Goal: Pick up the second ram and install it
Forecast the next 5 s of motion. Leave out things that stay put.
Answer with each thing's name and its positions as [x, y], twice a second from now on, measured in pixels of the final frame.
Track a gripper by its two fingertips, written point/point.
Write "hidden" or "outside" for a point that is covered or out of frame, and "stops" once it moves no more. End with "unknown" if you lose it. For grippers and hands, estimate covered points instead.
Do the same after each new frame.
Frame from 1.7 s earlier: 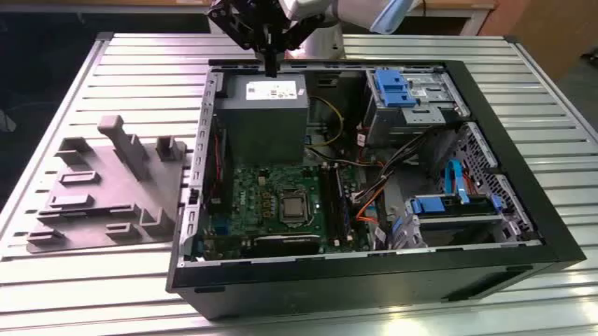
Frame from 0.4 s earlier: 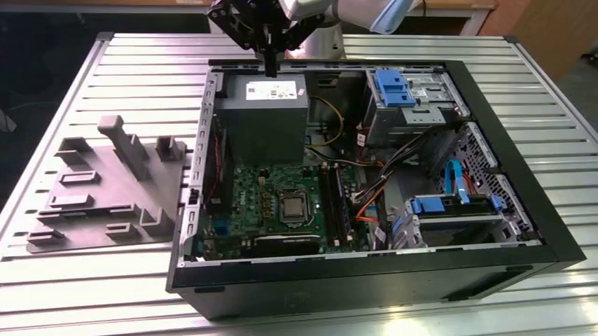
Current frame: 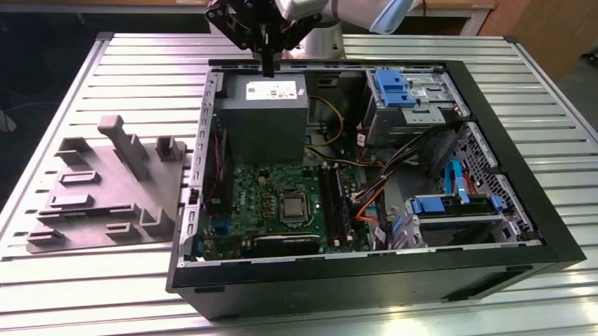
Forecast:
gripper: [270, 77]/[269, 77] [261, 77]/[261, 77] [252, 77]/[252, 77] [244, 78]/[244, 78] [236, 78]/[235, 78] [229, 78]/[229, 78] [224, 79]/[224, 79] [219, 79]/[219, 79] [213, 79]/[213, 79] [207, 79]/[207, 79] [199, 79]/[199, 79]

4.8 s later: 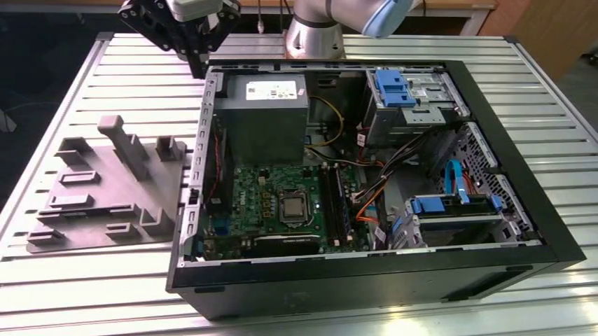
gripper: [202, 79]/[202, 79] [195, 80]/[195, 80] [189, 80]/[189, 80] [182, 80]/[182, 80] [172, 81]/[172, 81] [164, 82]/[164, 82] [156, 84]/[156, 84] [148, 88]/[147, 88] [141, 94]/[141, 94] [135, 100]/[135, 100] [129, 107]/[129, 107]

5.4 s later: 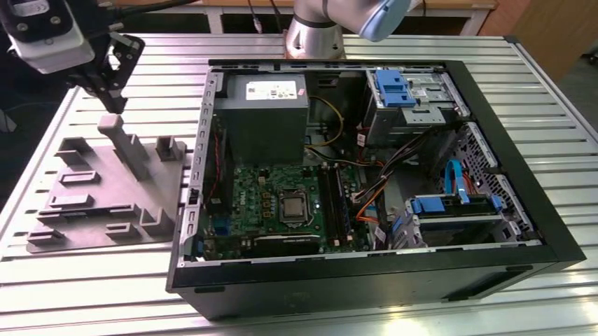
gripper: [124, 114]/[123, 114] [117, 121]/[117, 121] [110, 127]/[110, 127] [104, 132]/[104, 132] [98, 137]/[98, 137] [91, 141]/[91, 141] [86, 147]/[86, 147] [80, 153]/[80, 153] [74, 161]/[74, 161] [69, 168]/[69, 168] [69, 173]/[69, 173]

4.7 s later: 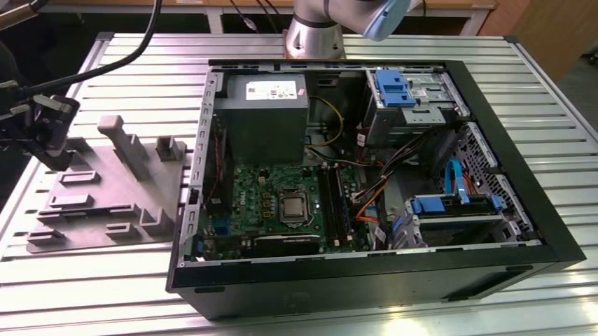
gripper: [69, 170]/[69, 170] [68, 174]/[68, 174] [68, 177]/[68, 177] [68, 179]/[68, 179] [68, 180]/[68, 180] [68, 182]/[68, 182] [67, 183]/[67, 183] [64, 184]/[64, 184] [63, 186]/[63, 186] stops

